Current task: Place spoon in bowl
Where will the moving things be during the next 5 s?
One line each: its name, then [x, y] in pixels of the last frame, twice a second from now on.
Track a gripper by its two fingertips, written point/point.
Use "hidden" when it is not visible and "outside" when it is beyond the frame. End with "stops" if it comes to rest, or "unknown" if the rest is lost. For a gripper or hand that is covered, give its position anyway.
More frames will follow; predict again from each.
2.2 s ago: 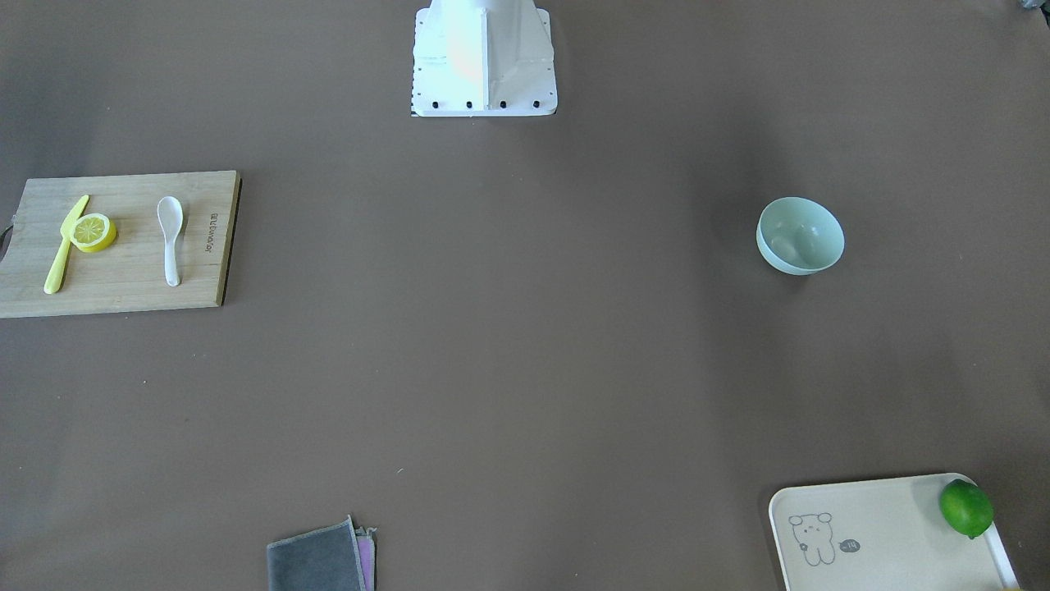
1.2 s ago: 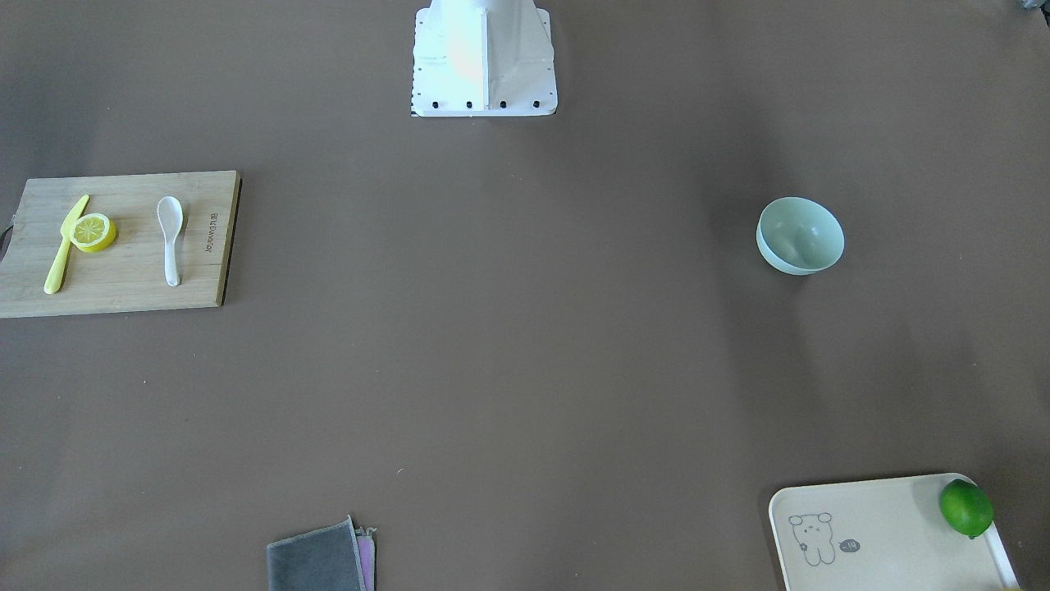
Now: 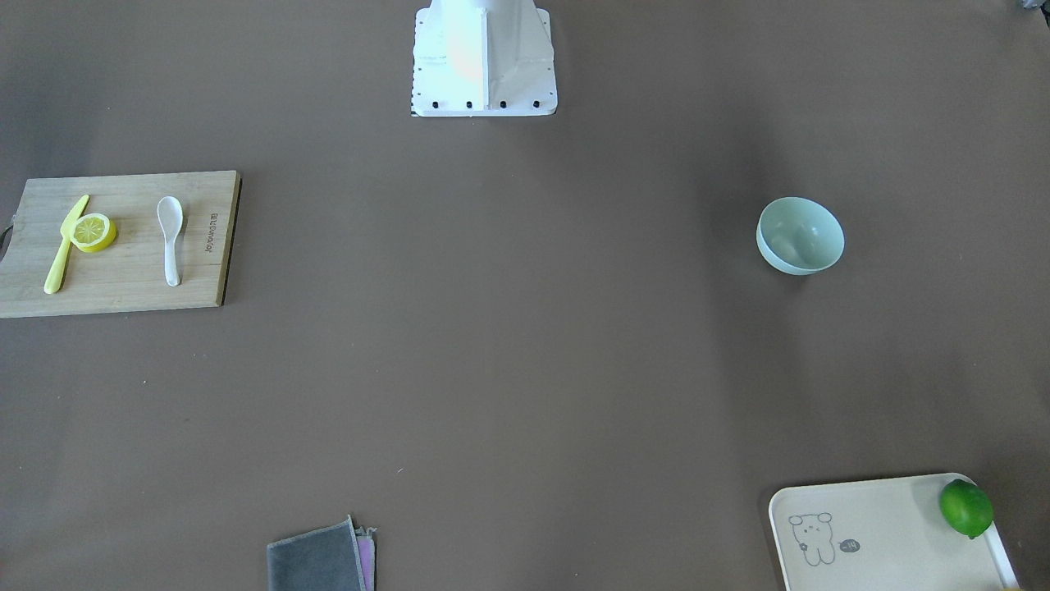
pale green bowl: [801, 236] [801, 236] [801, 236] [801, 236] [801, 236] [800, 236] [783, 231] [766, 226] [707, 232] [610, 248] [532, 259]
robot's left gripper: outside outside outside [1048, 231]/[992, 212] [909, 253]/[858, 236] [859, 268]/[810, 254] [830, 264]/[799, 253] [792, 246]/[790, 245] [702, 249]/[699, 248] [598, 268]/[596, 267] [529, 271]/[526, 271]
robot's right gripper: outside outside outside outside outside [11, 198]/outside [15, 198]/outside [16, 198]/outside [61, 222]/[2, 241] [144, 234]/[86, 250] [180, 237]/[123, 254]

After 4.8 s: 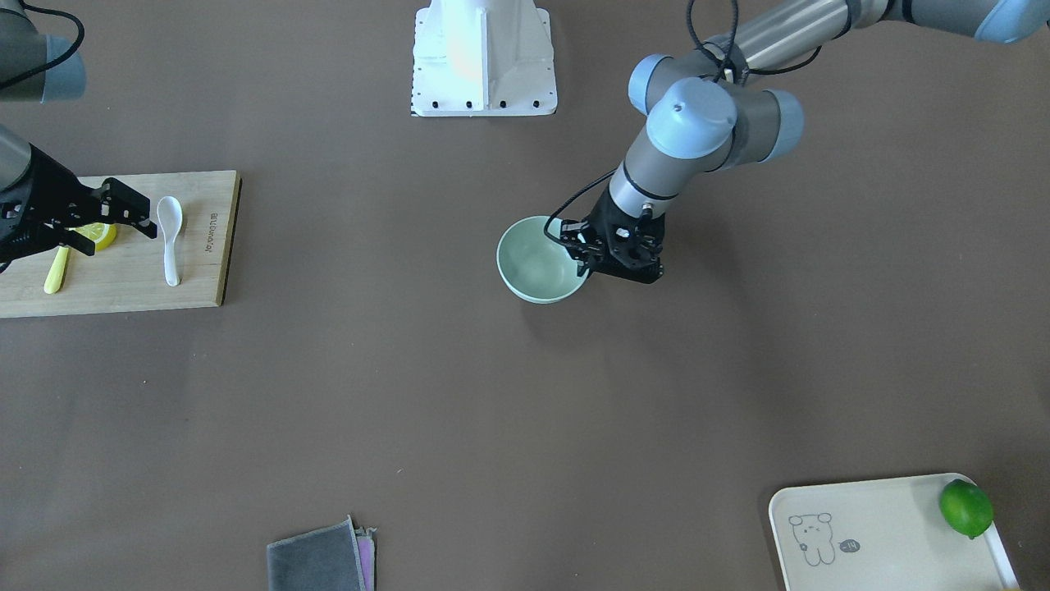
pale green bowl: [543, 259] [506, 258] [482, 258] stops
white spoon: [171, 236] [171, 236] [171, 236] [171, 236] [171, 236] [211, 239] [258, 243] [309, 247] [402, 251] [459, 257] [467, 267]
robot's left gripper: [542, 272]/[540, 272] [520, 270]/[517, 269] [516, 266]/[513, 266] [515, 265]/[512, 265] [529, 267]/[502, 262] [540, 266]/[493, 255] [588, 245]/[541, 231] [696, 241]/[651, 224] [757, 247]/[707, 230] stops
robot's right gripper: [172, 236]/[115, 252] [187, 238]/[130, 254] [189, 244]/[135, 258] [193, 249]/[145, 262] [189, 253]/[154, 261] [180, 255]/[170, 258] [209, 261]/[198, 264] [317, 266]/[306, 268] [417, 267]/[407, 265] [459, 280]/[450, 276] [470, 284]/[433, 269]

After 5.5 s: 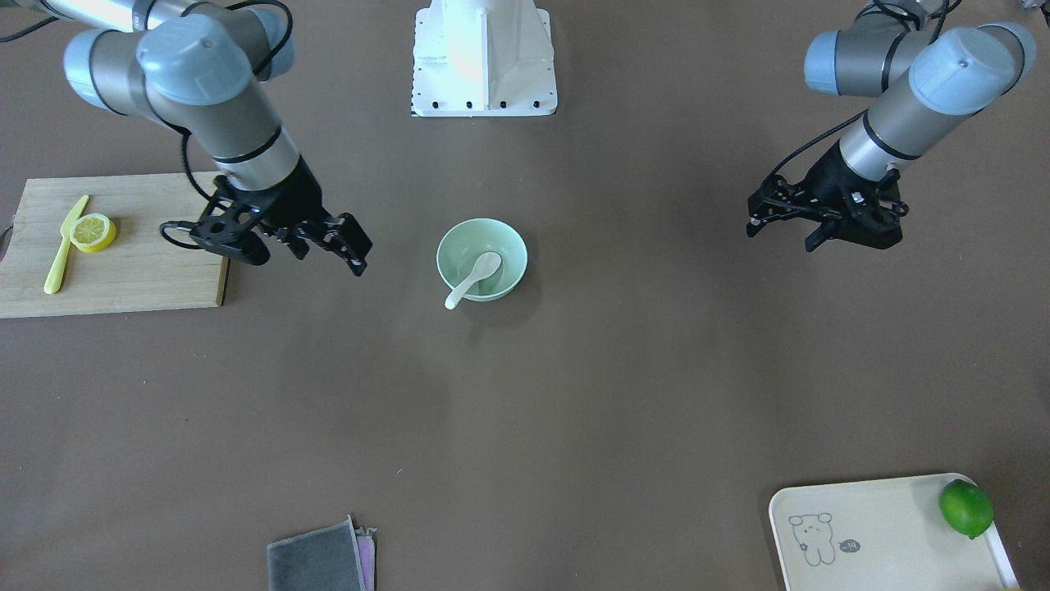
robot's left gripper: [799, 248]/[745, 233] [927, 244]/[872, 224] [1046, 226]/[985, 204] outside/[1037, 191] outside/[1043, 189] outside outside stops
robot's right gripper: [361, 272]/[308, 257] [161, 269]/[100, 260] outside outside outside outside outside outside outside outside outside

